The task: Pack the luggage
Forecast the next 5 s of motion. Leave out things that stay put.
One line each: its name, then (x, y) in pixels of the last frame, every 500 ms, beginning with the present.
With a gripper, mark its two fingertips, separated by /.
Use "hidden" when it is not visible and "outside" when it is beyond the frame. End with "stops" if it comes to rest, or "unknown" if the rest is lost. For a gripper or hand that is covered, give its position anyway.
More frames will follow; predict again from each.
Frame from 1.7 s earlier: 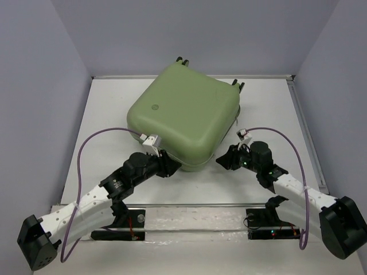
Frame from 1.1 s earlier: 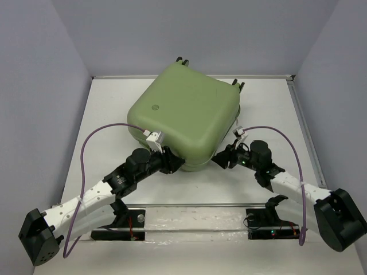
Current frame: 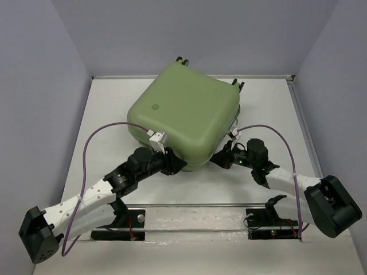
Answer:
green hard-shell suitcase: (184, 115) (184, 116) (184, 118) (185, 119) (185, 119) (185, 118) (181, 116) (178, 114) (179, 113) (179, 113) (176, 110)
robot's left gripper: (182, 161)/(187, 162) (192, 161)/(197, 163) (201, 157)/(205, 159) (166, 104)/(179, 102) (128, 91)/(139, 83) (133, 102)/(142, 93) (138, 109)/(148, 102) (134, 121)/(147, 114) (139, 134)/(154, 129) (141, 144)/(157, 142) (141, 148)/(157, 145)
robot's right gripper: (209, 156)/(209, 156) (206, 164)/(206, 164) (191, 171)/(191, 171) (184, 180)/(187, 179) (215, 167)/(215, 167) (230, 134)/(230, 134) (227, 113)/(228, 114) (217, 86)/(226, 87) (228, 142)/(232, 141) (227, 141)/(234, 139) (223, 137)/(226, 135)

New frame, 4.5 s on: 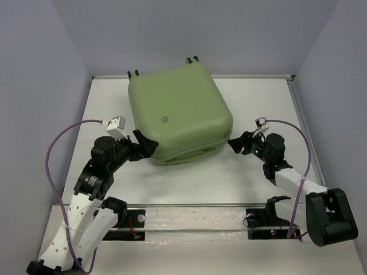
green hard-shell suitcase: (179, 113) (176, 110) (176, 109) (172, 109) (170, 110) (170, 111) (174, 110) (187, 112) (196, 114) (199, 116) (199, 116)
robot's left gripper: (141, 145)/(157, 143) (141, 148)/(157, 145) (144, 144)/(159, 141) (148, 143)/(163, 141) (156, 139)/(170, 137) (118, 121)/(136, 114) (127, 113)/(144, 107) (140, 113)/(154, 108) (152, 125)/(166, 121) (152, 128)/(166, 124) (157, 131)/(172, 128)
robot's right gripper: (227, 140)/(234, 138) (223, 137)/(225, 135) (222, 137)/(224, 136) (215, 139)/(215, 139) (205, 153)/(205, 153) (205, 152)/(205, 152) (206, 154)/(206, 154) (191, 160)/(191, 160) (164, 172)/(176, 163) (234, 99)/(253, 101) (227, 90)/(239, 93)

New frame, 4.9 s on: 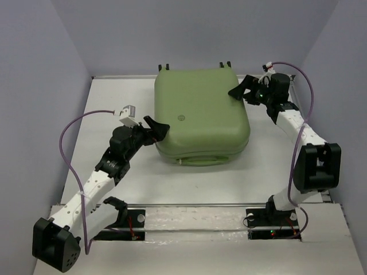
green hard-shell suitcase: (201, 116) (191, 113) (190, 113) (189, 113) (189, 113) (189, 113) (188, 112) (188, 111) (193, 110) (198, 108) (199, 108)
robot's left gripper: (155, 130)/(169, 126) (183, 155)/(198, 157) (187, 148)/(202, 151) (186, 147)/(202, 150) (186, 159)/(200, 165) (190, 164)/(204, 171) (191, 163)/(205, 169) (192, 155)/(208, 160) (192, 152)/(208, 154) (191, 148)/(208, 150) (164, 116)/(177, 108)
robot's right gripper: (228, 92)/(240, 96) (206, 74)/(214, 75) (207, 79)/(216, 72) (227, 153)/(229, 153) (225, 153)/(227, 152) (222, 152)/(226, 149) (219, 151)/(219, 151) (217, 156)/(217, 156) (210, 165)/(210, 165) (194, 162)/(194, 162) (194, 163)/(194, 163)

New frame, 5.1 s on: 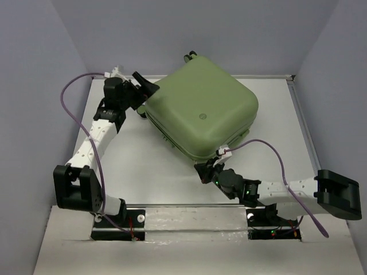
green hard-shell suitcase: (200, 108) (200, 113) (200, 115) (200, 115) (196, 116) (178, 113) (170, 115) (185, 115) (188, 115) (198, 116) (200, 114)
robot's left gripper: (148, 98)/(160, 88) (139, 91)/(149, 79) (142, 90)/(152, 78) (151, 89)/(155, 80) (141, 97)/(145, 88) (123, 122)/(129, 114) (122, 127)/(127, 120) (138, 130)/(144, 124) (139, 127)/(144, 121) (150, 128)/(155, 123) (156, 132)/(161, 127)
robot's right gripper: (193, 166)/(193, 166) (190, 175)/(190, 175) (190, 176)/(190, 176) (190, 175)/(190, 175) (196, 173)/(196, 173) (209, 156)/(209, 156) (205, 153)/(205, 153) (224, 153)/(224, 153) (230, 153)/(230, 153) (206, 160)/(206, 160) (177, 162)/(177, 162)

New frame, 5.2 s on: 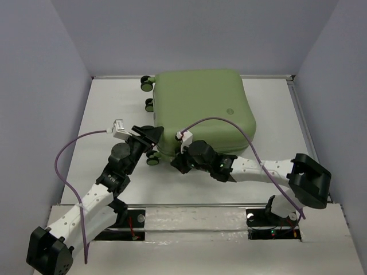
green hard-shell suitcase: (201, 113) (197, 111) (194, 110) (189, 107) (189, 104) (189, 102) (189, 102) (191, 101) (195, 98) stops
robot's left gripper: (157, 133)/(163, 128) (158, 133)/(164, 129) (164, 136)/(171, 134) (182, 148)/(191, 149) (199, 147)/(208, 148) (202, 148)/(211, 149) (202, 148)/(211, 149) (204, 147)/(214, 148) (214, 142)/(225, 142) (217, 141)/(227, 140) (218, 141)/(227, 139)
robot's right gripper: (169, 164)/(169, 164) (189, 161)/(204, 153) (223, 141)/(240, 142) (215, 130)/(229, 127) (211, 148)/(213, 146) (208, 148)/(214, 144) (207, 148)/(211, 146) (204, 152)/(204, 152) (185, 154)/(185, 154) (199, 158)/(204, 156) (217, 146)/(225, 145)

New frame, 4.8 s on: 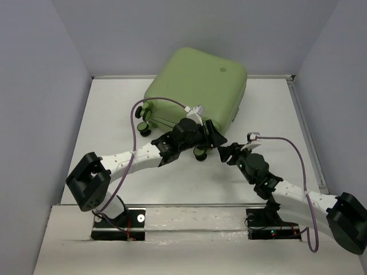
robot's left gripper: (217, 141)/(227, 139) (218, 141)/(227, 140) (218, 141)/(227, 140) (218, 141)/(227, 140) (218, 141)/(228, 140) (224, 143)/(233, 140) (221, 140)/(234, 140) (162, 110)/(181, 110) (135, 124)/(154, 121) (138, 115)/(155, 115) (145, 116)/(156, 117)
robot's right gripper: (217, 147)/(226, 146) (219, 143)/(227, 142) (214, 143)/(219, 140) (219, 139)/(219, 139) (211, 142)/(211, 142) (203, 147)/(203, 147) (196, 168)/(205, 165) (206, 146)/(221, 143) (205, 140)/(225, 136) (207, 143)/(227, 138) (209, 149)/(227, 145)

